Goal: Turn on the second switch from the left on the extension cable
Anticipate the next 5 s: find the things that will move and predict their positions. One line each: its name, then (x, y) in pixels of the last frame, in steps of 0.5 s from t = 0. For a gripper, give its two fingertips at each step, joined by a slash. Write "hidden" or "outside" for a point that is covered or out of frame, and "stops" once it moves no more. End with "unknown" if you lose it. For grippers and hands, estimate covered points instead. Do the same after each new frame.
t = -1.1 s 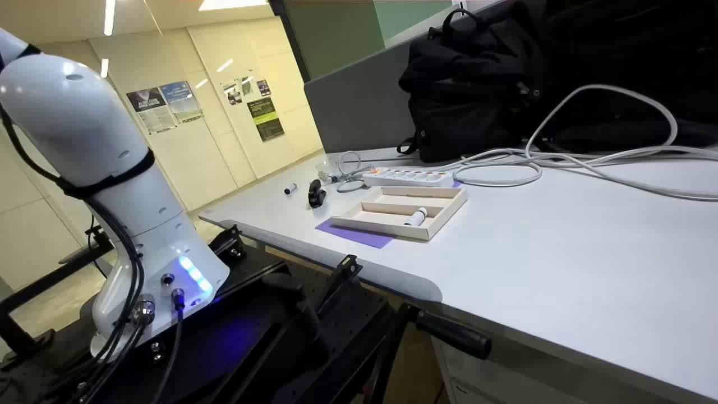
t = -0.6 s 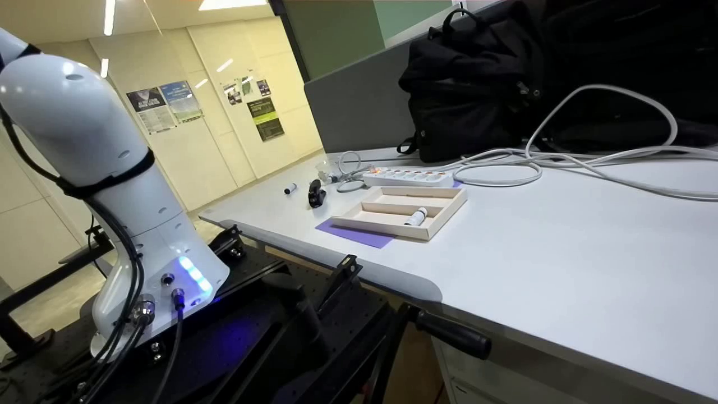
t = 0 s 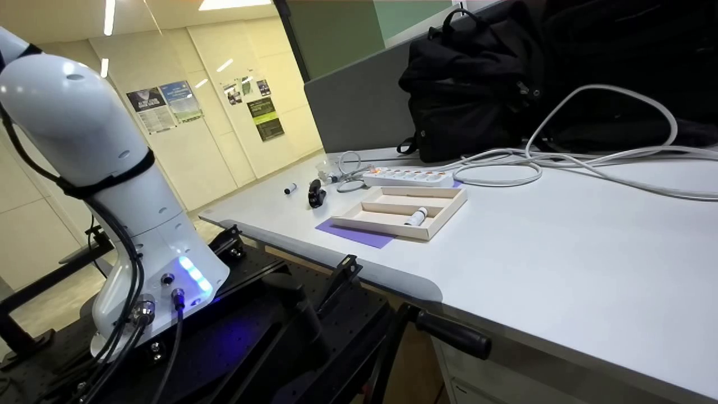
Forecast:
robot gripper: outside (363, 53)/(386, 31) (379, 102)/(390, 95) (382, 117)/(389, 114) (383, 127)/(388, 125) (386, 140)/(389, 139) (389, 156)/(393, 154) (391, 165)/(394, 163) (389, 166)/(393, 165) stops

